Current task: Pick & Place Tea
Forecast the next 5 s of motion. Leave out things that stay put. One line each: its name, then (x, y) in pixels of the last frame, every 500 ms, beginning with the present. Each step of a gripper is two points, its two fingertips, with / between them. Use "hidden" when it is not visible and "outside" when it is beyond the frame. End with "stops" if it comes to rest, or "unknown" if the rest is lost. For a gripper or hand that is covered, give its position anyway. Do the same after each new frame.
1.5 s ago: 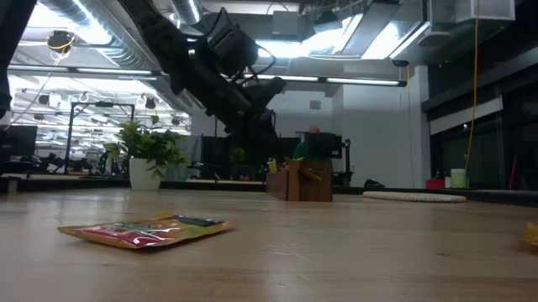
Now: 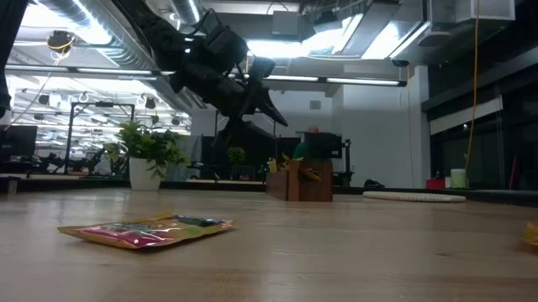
robot's left gripper: (278, 140)/(286, 126) (271, 149)/(281, 137) (272, 153)/(282, 141) (273, 158)/(283, 147) (277, 159)/(288, 147) (281, 155)/(292, 143) (281, 155)/(291, 143) (287, 165)/(298, 153) (287, 159)/(298, 148) (298, 149)/(308, 137) (304, 141)/(313, 128)

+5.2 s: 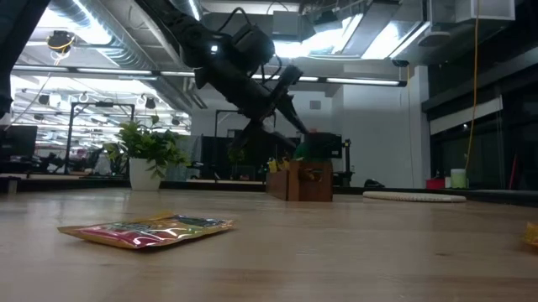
yellow and red tea packet: (300, 169) (300, 169) (300, 169) (300, 169) (300, 168) (300, 168) (301, 168) (305, 160) (307, 151) (303, 148) (305, 156)
robot's left gripper: (299, 146)/(309, 134) (293, 139)/(303, 127) (280, 147)/(287, 141) (286, 150)/(294, 144) (281, 156)/(288, 150) (285, 156)/(293, 150) (291, 167)/(292, 166) (305, 142)/(305, 142) (293, 140)/(293, 140) (292, 128)/(292, 127) (298, 140)/(298, 140)

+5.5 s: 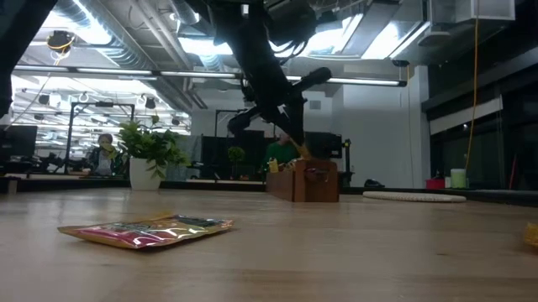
yellow and red tea packet: (306, 159) (308, 166) (308, 170) (308, 170) (308, 170) (308, 170) (310, 168) (317, 165) stops
robot's left gripper: (300, 144)/(300, 144) (305, 152)/(306, 152) (302, 155)/(311, 149) (299, 134)/(312, 126) (273, 140)/(284, 136) (278, 151)/(278, 151) (294, 161)/(294, 161) (312, 152)/(312, 151) (326, 146)/(326, 146) (325, 89)/(325, 89) (272, 17)/(277, 8)

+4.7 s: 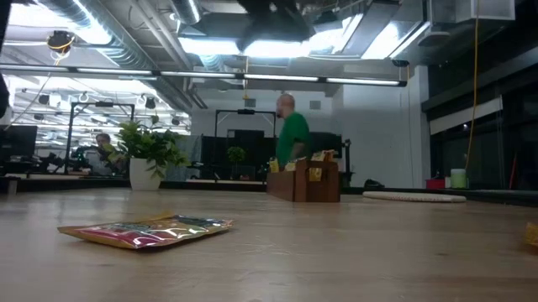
yellow and red tea packet: (534, 235) (534, 235) (534, 235) (534, 235) (534, 235) (535, 235) hidden (509, 133) (464, 103) (389, 53) (314, 3)
robot's left gripper: (311, 44)/(312, 43) (254, 11)/outside (221, 3)/outside outside outside outside outside outside outside outside (263, 13)/outside
robot's right gripper: outside outside outside outside outside outside outside outside (434, 47)/(434, 47) (342, 2)/(342, 2) (312, 4)/(312, 4)

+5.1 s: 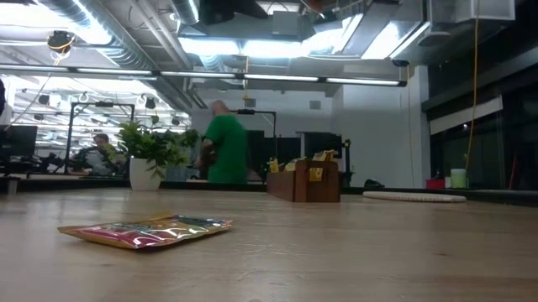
yellow and red tea packet: (313, 3) (305, 4) (303, 5) (298, 5) (287, 6) (281, 17) (283, 50) (297, 87) (299, 48) hidden hidden
robot's left gripper: (265, 15)/outside (276, 7)/outside (277, 8)/outside outside outside outside (286, 36)/(286, 35) (304, 78)/(304, 78) (306, 46)/(306, 46) outside outside
robot's right gripper: (310, 6)/(310, 6) (305, 13)/(305, 13) (304, 15)/(304, 15) (303, 14)/(303, 14) (304, 12)/(304, 15) (358, 33)/(361, 40) (406, 7)/(406, 20) (415, 0)/(417, 15) outside/(382, 5) outside outside

